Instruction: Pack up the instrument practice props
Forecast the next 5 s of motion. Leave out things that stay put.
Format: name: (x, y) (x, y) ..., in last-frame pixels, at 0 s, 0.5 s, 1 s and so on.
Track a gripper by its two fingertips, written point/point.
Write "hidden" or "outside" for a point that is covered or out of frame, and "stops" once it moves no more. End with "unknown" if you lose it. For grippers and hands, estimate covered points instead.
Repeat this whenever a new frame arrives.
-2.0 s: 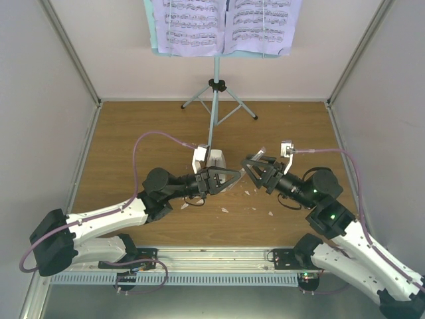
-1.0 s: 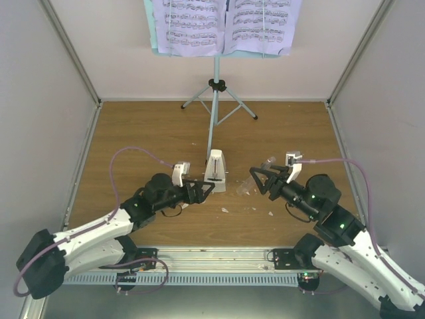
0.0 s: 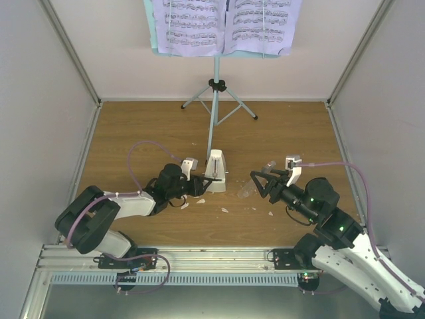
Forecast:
white metronome: (215, 172) (221, 172) stops
clear plastic metronome cover: (256, 180) (251, 182) (244, 180) (239, 175) (236, 174) (233, 173) stops
robot's left gripper: (201, 178)/(211, 180) (210, 181)/(217, 183) (209, 177)/(221, 182) (166, 133)/(185, 140) (149, 132)/(169, 137) stops
robot's right gripper: (252, 173)/(262, 170) (250, 173)/(260, 170) (239, 176)/(251, 169) (228, 171)/(241, 162) (226, 171)/(238, 161) stops

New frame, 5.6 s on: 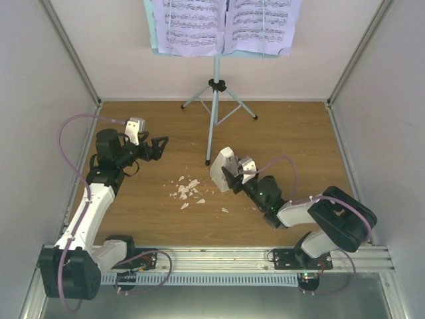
robot's left gripper: (147, 133)/(167, 138) (148, 133)/(167, 139) (148, 133)/(168, 139) (149, 133)/(168, 139) (184, 143)/(200, 154) (218, 139)/(232, 155) (222, 144)/(235, 159) (224, 149)/(233, 160) (225, 148)/(232, 158) (215, 143)/(229, 161) (174, 127)/(196, 143)
robot's right gripper: (223, 167)/(236, 159) (221, 165)/(235, 156) (218, 171)/(237, 159) (226, 172)/(248, 159) (259, 160)/(282, 160) (273, 158)/(294, 164) (272, 162)/(292, 167) (271, 164)/(292, 170) (271, 165)/(292, 171) (265, 164)/(284, 165) (220, 158)/(240, 146)

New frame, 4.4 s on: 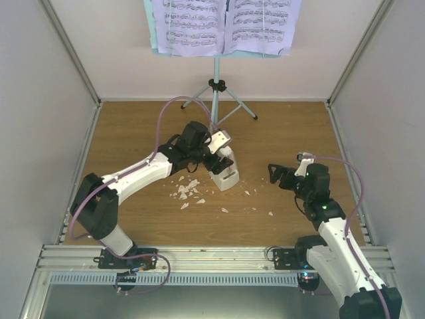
white metronome: (224, 169) (224, 169) (224, 169) (224, 169) (229, 173) (238, 180) (238, 180) (238, 180) (238, 178) stops
clear plastic metronome cover: (229, 167) (229, 167) (229, 167) (229, 167) (234, 171) (242, 177) (242, 177) (242, 177) (243, 176) stops
robot's left gripper: (220, 147)/(233, 163) (183, 124)/(204, 141) (166, 139)/(188, 152) (169, 140)/(189, 153) (201, 171)/(215, 190) (214, 194)/(227, 213) (221, 187)/(237, 206) (220, 182)/(236, 199) (222, 182)/(237, 198) (226, 185)/(234, 194) (221, 182)/(235, 197)
robot's right gripper: (269, 165)/(290, 169) (225, 156)/(245, 146) (218, 161)/(235, 150) (218, 159)/(230, 151) (227, 164)/(239, 157) (233, 169)/(246, 163) stops

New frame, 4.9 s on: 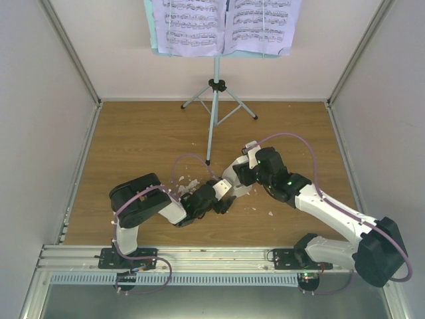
white metronome: (238, 177) (250, 172) (286, 162) (317, 163) stops
clear plastic metronome cover: (243, 175) (254, 168) (289, 158) (321, 160) stops
robot's left gripper: (222, 183)/(235, 197) (219, 170)/(235, 188) (183, 133)/(203, 145) (161, 136)/(182, 143) (151, 149)/(172, 153) (165, 149)/(182, 155) (191, 145)/(207, 151) (203, 130)/(218, 134) (208, 116)/(222, 119) (216, 117)/(222, 119) (216, 121)/(219, 122)
robot's right gripper: (234, 167)/(247, 161) (248, 159)/(262, 156) (291, 146)/(306, 148) (323, 147)/(337, 154) (327, 130)/(354, 141) (287, 120)/(311, 121) (253, 143)/(273, 142) (253, 148)/(272, 147) (252, 149)/(271, 149) (254, 150)/(272, 149) (255, 151)/(273, 151)

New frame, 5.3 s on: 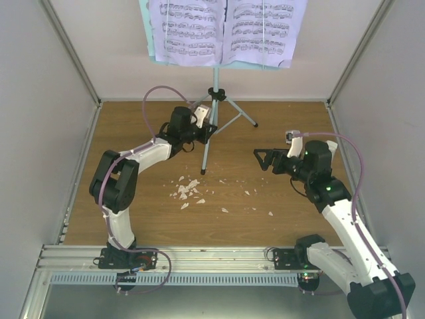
light blue music stand: (218, 76) (218, 85) (222, 99) (219, 107) (219, 114) (224, 113) stops
sheet music page: (187, 32) (185, 39) (185, 51) (179, 59) (178, 66) (185, 65) stops
sheet music page: (262, 32) (266, 40) (279, 54) (279, 65) (284, 70) (290, 65) stops
robot's left gripper: (215, 127)/(217, 128) (214, 142)/(216, 143) (215, 164)/(216, 165) (210, 178)/(212, 180) (213, 187)/(214, 189) (219, 184)/(221, 186) (219, 183)/(223, 186) (212, 179)/(223, 188) (197, 177)/(214, 189) (197, 173)/(213, 187) (194, 169)/(209, 184)
robot's right gripper: (255, 151)/(274, 151) (255, 152)/(274, 152) (255, 154)/(274, 154) (254, 156)/(272, 156) (255, 157)/(273, 157) (256, 158)/(273, 157) (255, 158)/(273, 158) (256, 158)/(275, 158) (259, 157)/(278, 156) (260, 157)/(280, 156) (262, 160)/(283, 158)

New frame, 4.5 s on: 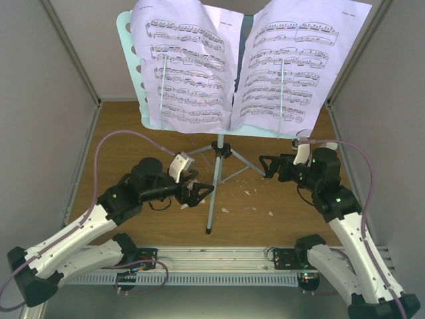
sheet music page: (187, 66) (187, 66) (187, 66) (187, 66) (187, 66) (188, 65) (186, 63) (187, 63) (195, 60) (196, 58) (198, 57)
sheet music page: (292, 65) (292, 65) (292, 65) (292, 65) (292, 65) (295, 65) (298, 63) stops
robot's left gripper: (197, 173)/(213, 187) (194, 168)/(209, 184) (194, 156)/(207, 173) (206, 169)/(207, 191) (212, 138)/(202, 173) (237, 101)/(240, 127) (233, 95)/(240, 121) (227, 92)/(235, 119) (240, 91)/(247, 114) (243, 90)/(249, 109) (247, 91)/(250, 98)
robot's right gripper: (260, 158)/(281, 156) (262, 160)/(283, 158) (252, 173)/(267, 170) (284, 154)/(307, 158) (316, 142)/(335, 136) (282, 151)/(294, 135) (280, 151)/(290, 134) (285, 126)/(298, 114) (276, 108)/(286, 100) (275, 101)/(283, 95) (278, 98)/(281, 96)

